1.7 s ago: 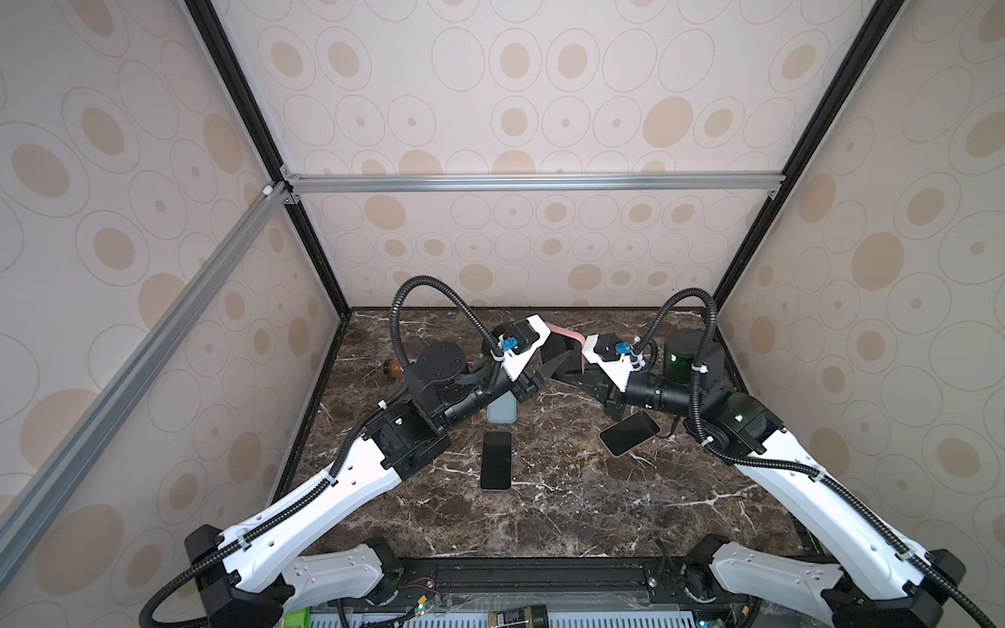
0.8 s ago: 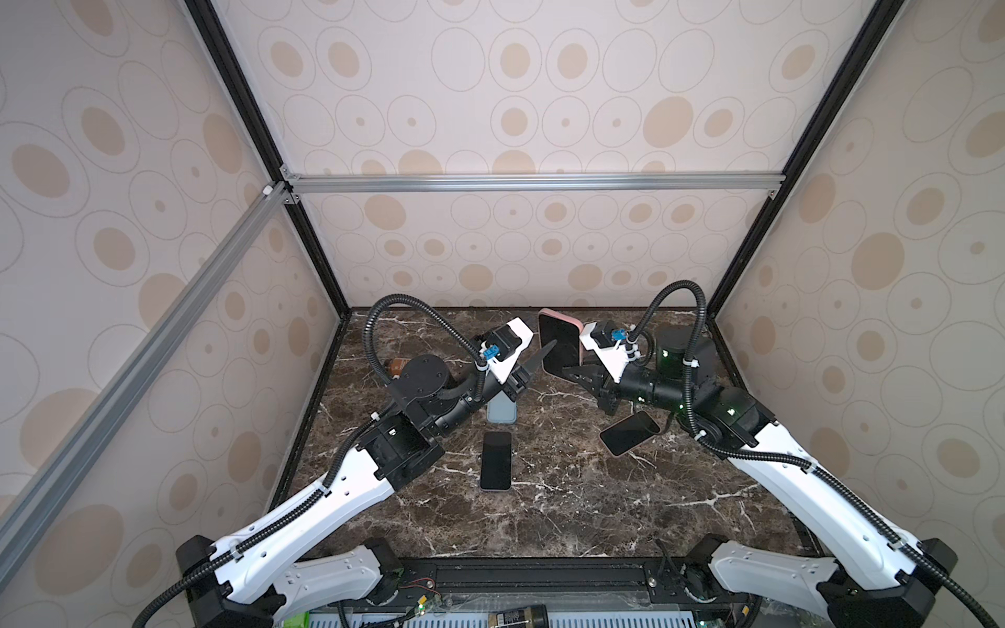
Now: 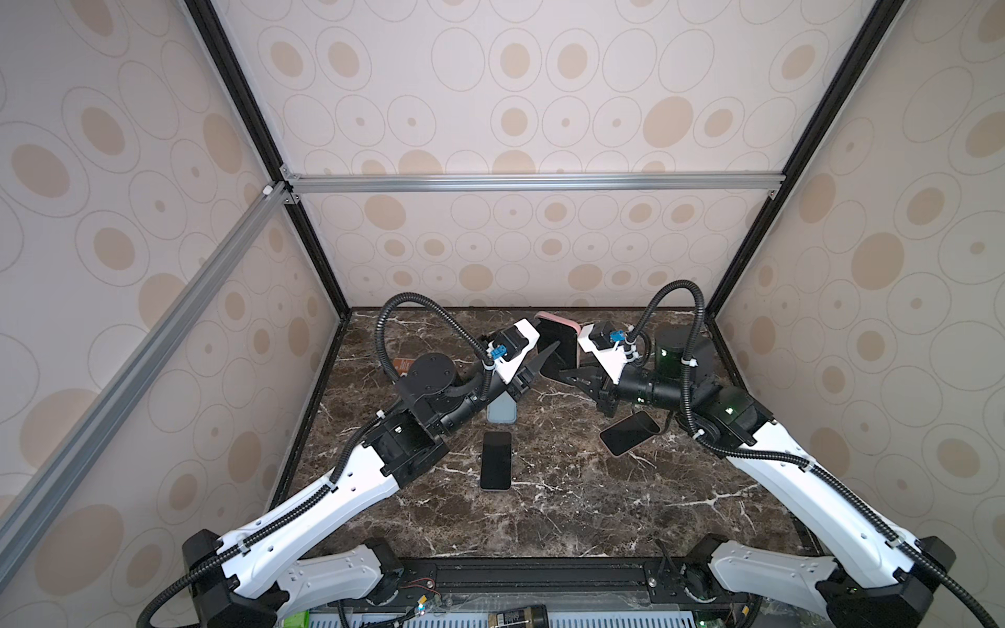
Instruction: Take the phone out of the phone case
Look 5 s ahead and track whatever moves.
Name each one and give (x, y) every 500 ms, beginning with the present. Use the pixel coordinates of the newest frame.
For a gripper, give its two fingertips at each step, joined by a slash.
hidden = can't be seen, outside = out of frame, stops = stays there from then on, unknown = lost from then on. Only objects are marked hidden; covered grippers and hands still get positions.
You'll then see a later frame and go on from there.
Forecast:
robot's left gripper: (541, 323)/(558, 342) (536, 319)/(556, 340) (536, 319)/(556, 339) (536, 320)/(555, 340) (536, 320)/(555, 340) (537, 321)/(556, 341) (540, 321)/(557, 341) (539, 335)/(548, 354) (538, 350)/(548, 375) (514, 325)/(536, 353) (521, 323)/(538, 343)
robot's right gripper: (561, 373)/(563, 368) (561, 373)/(563, 368) (560, 374)/(562, 369) (561, 373)/(563, 368) (559, 374)/(562, 370) (559, 374)/(561, 370) (559, 376)/(561, 371) (561, 388)/(563, 383) (556, 393)/(557, 388) (562, 370)/(564, 365) (559, 371)/(561, 367)

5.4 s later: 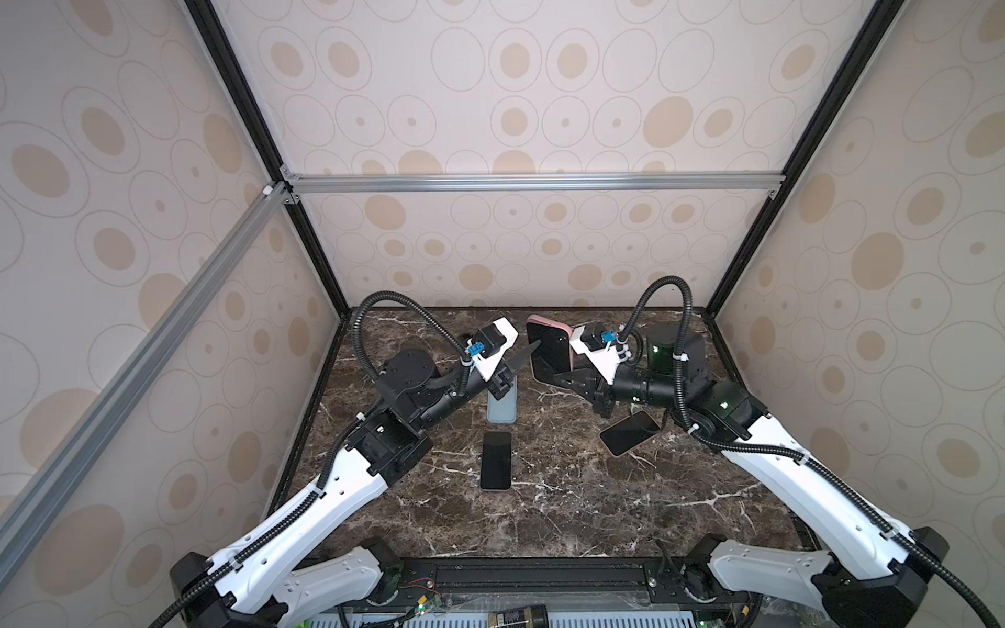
black smartphone: (550, 353) (550, 354) (553, 355) (557, 357) (559, 361) (560, 365) (561, 369) (565, 376) (568, 381) (556, 379) (544, 378)
pink phone case: (550, 352) (550, 353) (553, 353) (557, 355) (560, 358) (561, 361) (562, 364) (567, 371) (571, 376) (559, 374) (547, 372)
robot's left gripper: (525, 325)/(539, 341) (528, 326)/(539, 340) (534, 328)/(542, 339) (541, 330)/(549, 342) (544, 333)/(550, 345) (543, 340)/(549, 356) (544, 343)/(550, 360) (546, 352)/(551, 367) (549, 359)/(551, 375) (551, 350)/(553, 368) (558, 372)/(558, 388)
robot's right gripper: (556, 376)/(558, 372) (555, 377)/(557, 372) (557, 379)/(559, 374) (560, 380)/(562, 375) (562, 383)/(564, 378) (563, 388)/(564, 383) (566, 391)/(567, 386) (577, 393)/(579, 388) (579, 400)/(580, 395) (570, 391)/(570, 386) (566, 391)/(566, 385)

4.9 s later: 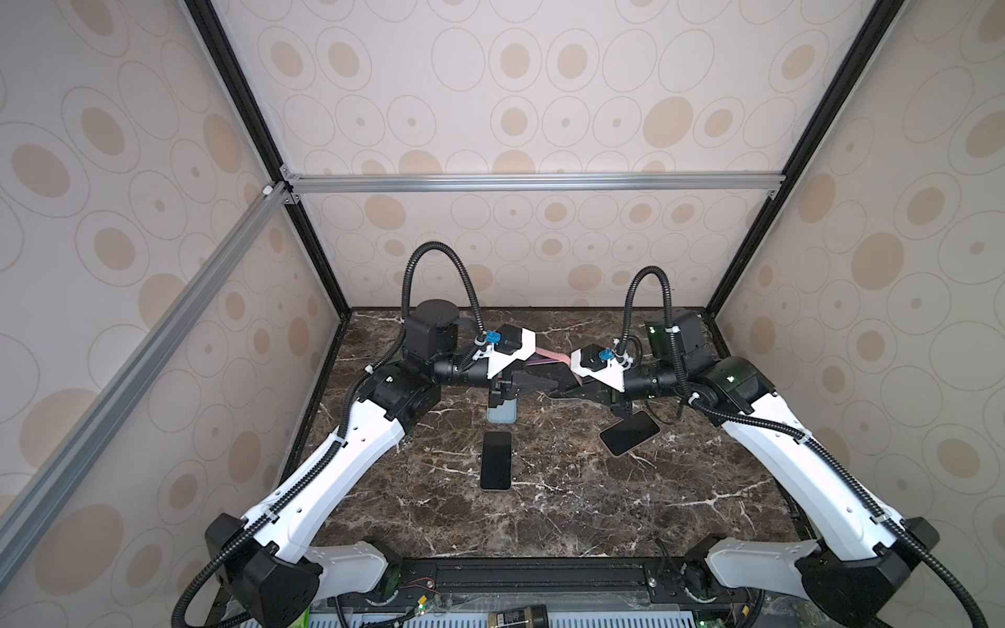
black smartphone: (545, 377) (540, 370) (535, 358) (546, 377) (546, 382) (550, 388) (553, 395) (553, 400) stops
pink phone case: (548, 372) (543, 364) (537, 352) (548, 369) (550, 377) (554, 383) (558, 390) (558, 394) (556, 394) (561, 391) (572, 389)
robot's left gripper: (559, 371)/(559, 387) (554, 360)/(555, 376) (544, 344)/(545, 354) (555, 364)/(555, 368) (561, 374)/(561, 378) (568, 392)/(568, 396) stops
robot's right gripper: (567, 391)/(567, 386) (556, 381)/(556, 375) (551, 368)/(550, 363) (561, 386)/(560, 372) (584, 359)/(591, 342) (571, 369)/(575, 353) (560, 382)/(563, 366) (559, 383)/(563, 367) (557, 387)/(559, 375) (558, 379)/(559, 376) (586, 366)/(588, 365)

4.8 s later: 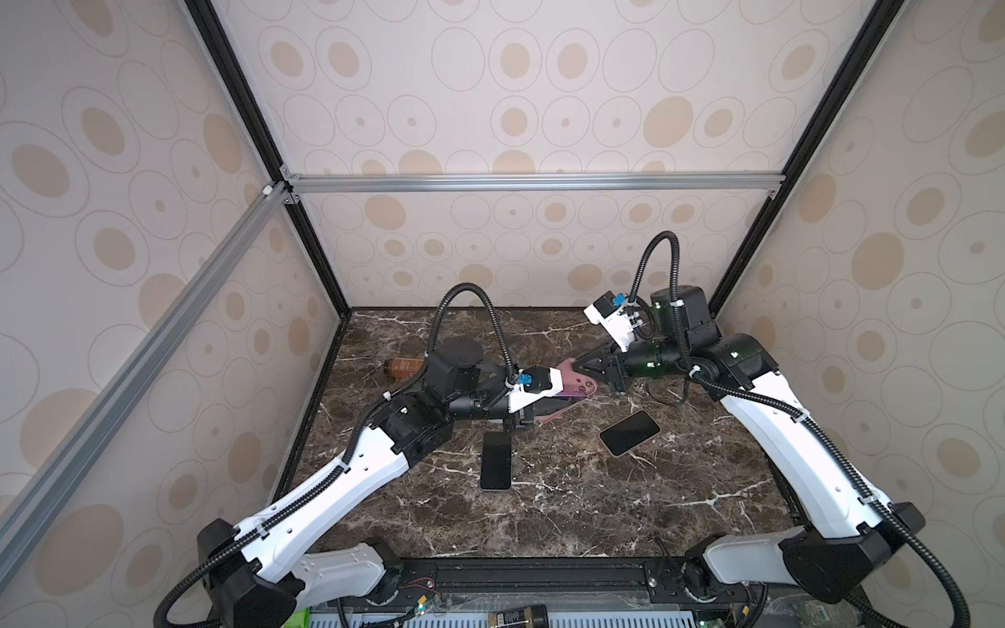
black smartphone: (551, 403) (550, 408) (555, 415) (549, 428) (546, 444) (545, 449) (542, 456) stops
pink phone case: (565, 389) (583, 388) (604, 393) (601, 401) (598, 414) (598, 434) (591, 443) (583, 447) stops
robot's left gripper: (566, 397)/(567, 401) (566, 394)/(568, 398) (567, 396)/(569, 397) (561, 398)/(564, 399) (551, 423)/(554, 423) (547, 429)/(549, 429) (544, 439)/(546, 438) (543, 443)/(545, 442) (544, 444)/(546, 443) (539, 445)/(548, 442) (530, 447)/(543, 441)
robot's right gripper: (574, 367)/(576, 364) (601, 367)/(604, 366) (618, 373)/(622, 373) (623, 381)/(626, 381) (608, 394)/(611, 394) (611, 412)/(615, 412) (607, 423)/(610, 423) (601, 425)/(603, 426) (597, 432)/(599, 432) stops

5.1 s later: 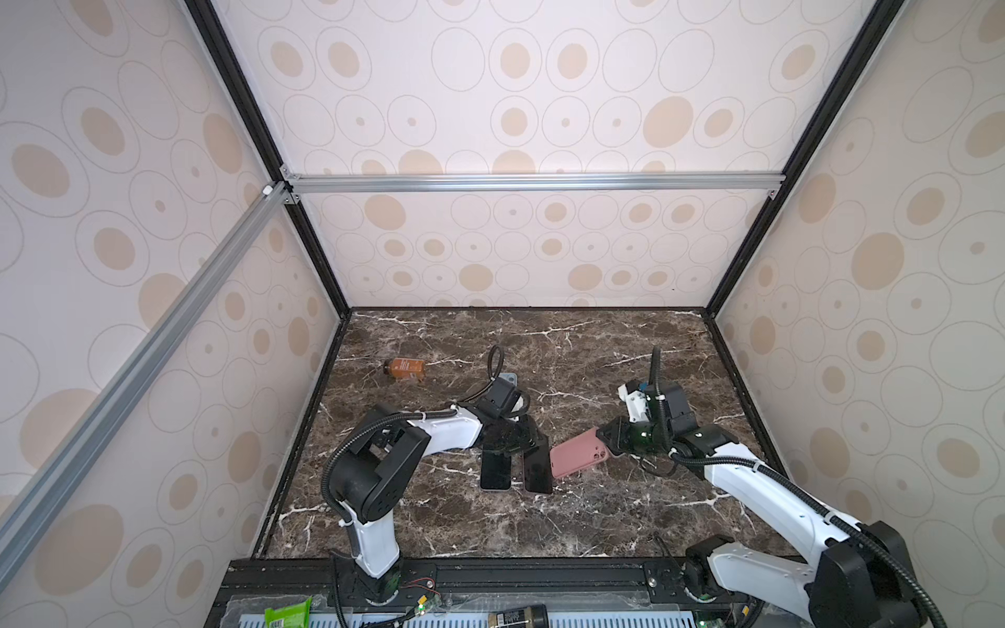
pink phone case: (579, 452) (583, 454) (583, 452) (583, 451) (593, 417) (586, 424) (583, 424) (584, 422) (579, 414) (572, 385) (553, 385)
robot's left gripper: (529, 447)/(543, 441) (526, 445)/(542, 439) (518, 445)/(533, 440) (519, 428)/(537, 424) (545, 371)/(564, 381) (559, 380)/(573, 398) (568, 395)/(577, 408) (572, 409)/(573, 410) (567, 401)/(567, 401) (554, 376)/(554, 376) (530, 383)/(530, 383)
robot's right gripper: (598, 434)/(601, 434) (604, 436)/(607, 437) (604, 434)/(607, 434) (603, 431)/(606, 431) (610, 387)/(613, 386) (598, 395)/(600, 394) (596, 396)/(598, 395) (595, 394)/(597, 393) (599, 388)/(611, 382) (605, 379)/(623, 377) (590, 383)/(610, 385)

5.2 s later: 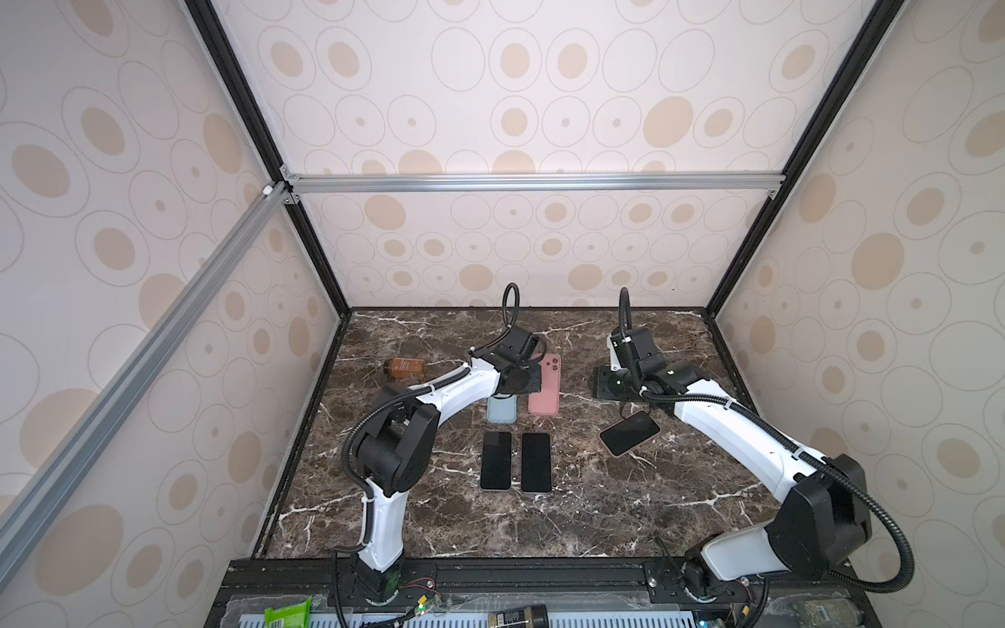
robot's left gripper: (530, 383)/(531, 383) (530, 383)/(531, 383) (521, 389)/(522, 389) (518, 394)/(524, 394) (542, 375)/(556, 377) (553, 395)/(588, 408) (563, 401)/(596, 418) (565, 401)/(598, 418) (565, 402)/(598, 419) (566, 402)/(599, 419) (579, 409)/(608, 421)
robot's right gripper: (589, 383)/(608, 385) (577, 392)/(595, 394) (573, 394)/(594, 396) (574, 396)/(597, 398) (613, 393)/(652, 406) (642, 415)/(677, 440) (631, 415)/(662, 443) (625, 413)/(654, 439) stops

